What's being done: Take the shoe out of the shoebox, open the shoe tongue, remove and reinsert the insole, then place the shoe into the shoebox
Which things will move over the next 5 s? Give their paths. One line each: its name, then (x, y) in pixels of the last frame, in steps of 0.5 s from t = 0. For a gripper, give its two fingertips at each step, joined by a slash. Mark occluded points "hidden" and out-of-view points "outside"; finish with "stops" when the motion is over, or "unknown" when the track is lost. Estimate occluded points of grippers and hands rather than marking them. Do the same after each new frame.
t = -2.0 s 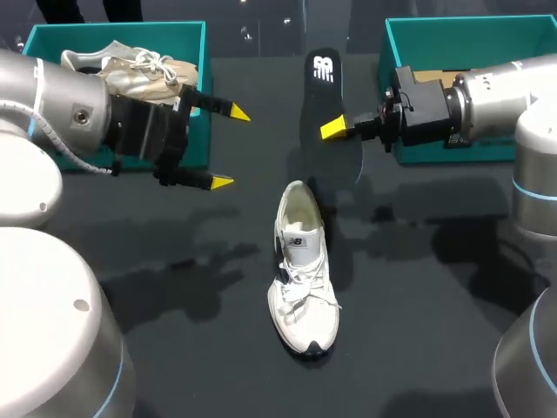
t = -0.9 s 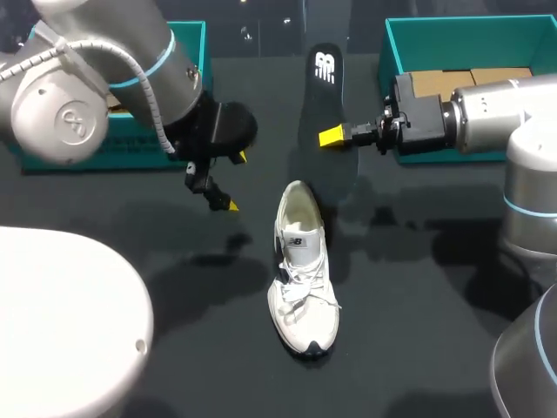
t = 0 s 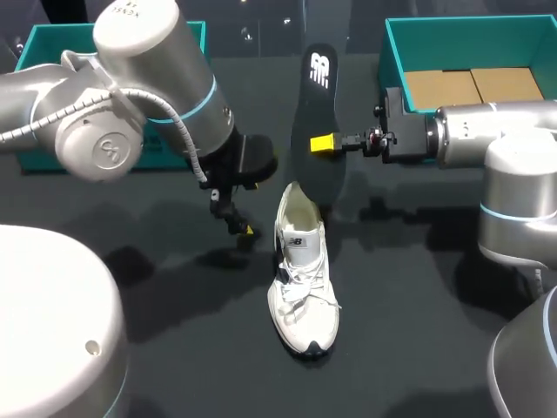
black insole: (319, 126) (312, 129) (305, 129) (300, 131) (296, 134) (296, 136) (294, 140) (296, 149) (297, 161) (296, 175) (296, 188)
robot's left gripper: (252, 192)/(248, 232) (260, 203)/(255, 245) (261, 197)/(256, 238) (262, 197)/(256, 237) (270, 199)/(264, 239) stops
robot's right gripper: (310, 145)/(310, 146) (301, 150)/(301, 151) (296, 155)/(296, 155) (293, 156)/(293, 156) (288, 160)/(288, 160) (289, 164)/(289, 164) (285, 167)/(285, 166) (288, 176)/(288, 175) (289, 185)/(289, 185) (290, 205)/(290, 204) (289, 222)/(289, 221)

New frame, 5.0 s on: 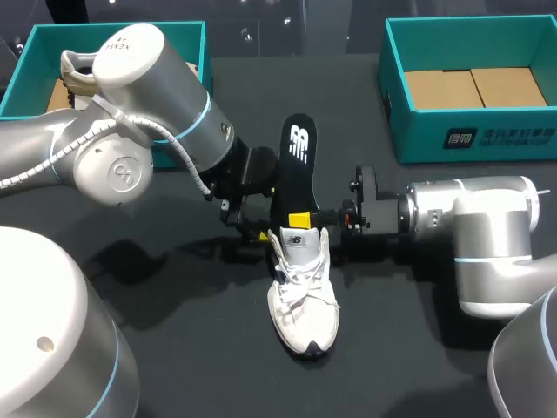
black insole: (296, 188) (298, 188) (299, 189) (301, 189) (302, 198) (304, 218) (304, 219) (303, 227) (302, 236) (301, 245) (302, 254)
robot's right gripper: (289, 221)/(289, 221) (289, 226)/(289, 224) (287, 217)/(287, 213) (290, 199)/(290, 196) (290, 206)/(290, 205) (290, 226)/(290, 225) (290, 207)/(290, 203) (287, 201)/(287, 200) (286, 223)/(286, 222) (287, 208)/(288, 205) (290, 206)/(291, 205)

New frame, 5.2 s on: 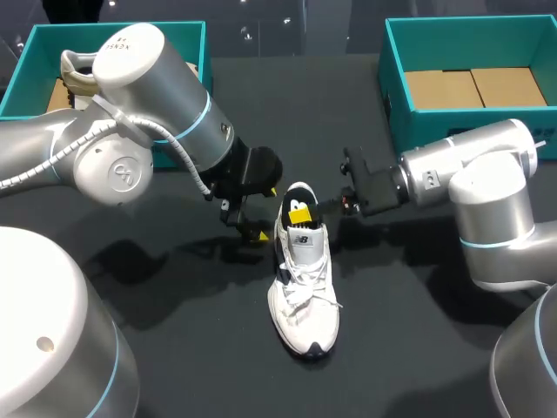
black insole: (302, 258) (301, 256) (302, 262) (303, 269) stops
robot's left gripper: (270, 199)/(264, 238) (270, 199)/(264, 238) (270, 199)/(264, 238) (270, 199)/(264, 238) (265, 192)/(259, 232) (254, 188)/(245, 229) (236, 179)/(223, 219) (213, 163)/(190, 202) (181, 145)/(153, 182) (181, 144)/(153, 182) (170, 130)/(136, 165)
robot's right gripper: (289, 217)/(290, 217) (287, 212)/(288, 209) (292, 205)/(293, 204) (293, 222)/(294, 221) (302, 214)/(306, 211) (331, 216)/(336, 215) (358, 214)/(364, 214) (373, 204)/(380, 205) (376, 191)/(376, 191) (368, 187)/(368, 187) (327, 193)/(327, 193)

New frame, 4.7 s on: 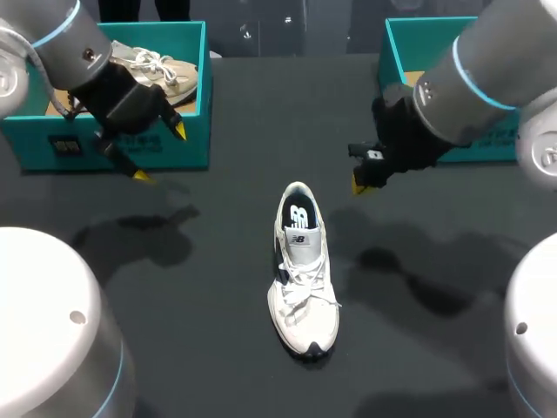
robot's left gripper: (180, 142)/(150, 178) (168, 128)/(135, 163) stops
robot's right gripper: (354, 189)/(354, 189) (317, 191)/(317, 191) (306, 193)/(306, 193) (301, 204)/(301, 204) (308, 219)/(308, 219) (307, 234)/(307, 234) (301, 213)/(301, 213) (299, 221)/(299, 221) (302, 212)/(302, 212) (307, 231)/(307, 231) (299, 217)/(299, 217)

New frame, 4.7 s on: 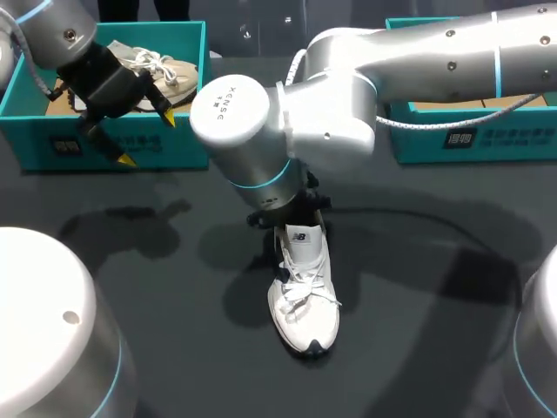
robot's right gripper: (302, 236)/(302, 236) (295, 213)/(295, 213) (297, 230)/(297, 230) (296, 224)/(296, 224) (298, 227)/(301, 226) (289, 232)/(301, 230) (285, 236)/(304, 234) (278, 242)/(313, 238) (273, 246)/(317, 242) (272, 249)/(321, 246) (269, 260)/(320, 258)

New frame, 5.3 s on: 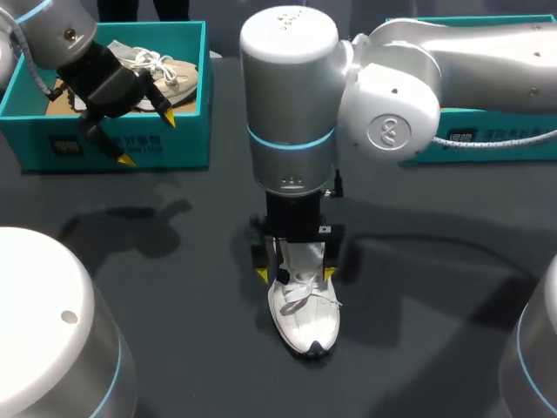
robot's right gripper: (268, 277)/(319, 277) (286, 293)/(320, 293) (299, 269)/(312, 267) (299, 251)/(307, 250) (298, 240)/(307, 238) (294, 234)/(306, 231) (295, 211)/(319, 190) (293, 218)/(312, 174) (300, 213)/(299, 168) (295, 207)/(291, 166) (296, 208)/(292, 177)

